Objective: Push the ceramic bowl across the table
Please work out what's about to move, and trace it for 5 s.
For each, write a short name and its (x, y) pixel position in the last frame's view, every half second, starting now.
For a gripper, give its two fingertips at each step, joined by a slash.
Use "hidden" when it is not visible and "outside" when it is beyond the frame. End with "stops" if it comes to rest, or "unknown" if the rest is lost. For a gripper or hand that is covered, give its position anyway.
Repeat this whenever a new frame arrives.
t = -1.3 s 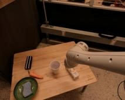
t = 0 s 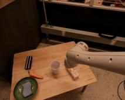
robot's right gripper: (66, 67)/(68, 66) (66, 67)/(68, 66) (66, 67)/(67, 66) (52, 69)/(54, 68) (29, 76)/(31, 74) (19, 79)/(21, 77) (19, 79)/(21, 77) (19, 80)/(20, 79) (18, 80)/(19, 78) (13, 85)/(13, 83) (17, 86)/(17, 84)

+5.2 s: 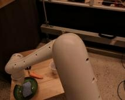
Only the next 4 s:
green ceramic bowl: (26, 89) (26, 89) (26, 89) (26, 88) (28, 83) (29, 78) (30, 75) (30, 71) (30, 71)
blue-grey sponge: (27, 89) (27, 89) (27, 89) (27, 87) (29, 81) (30, 77) (30, 77) (31, 72) (31, 71)
orange carrot: (36, 75) (36, 75) (36, 75) (36, 75) (37, 73) (39, 69) (39, 66) hidden hidden
robot's right gripper: (18, 85)/(19, 83) (25, 84)/(26, 83) (29, 84)/(30, 82) (28, 82)/(28, 81) (29, 77)/(29, 75) (30, 72)/(30, 71) (30, 71)/(30, 70) (30, 64)/(30, 63) (31, 62)/(32, 61)

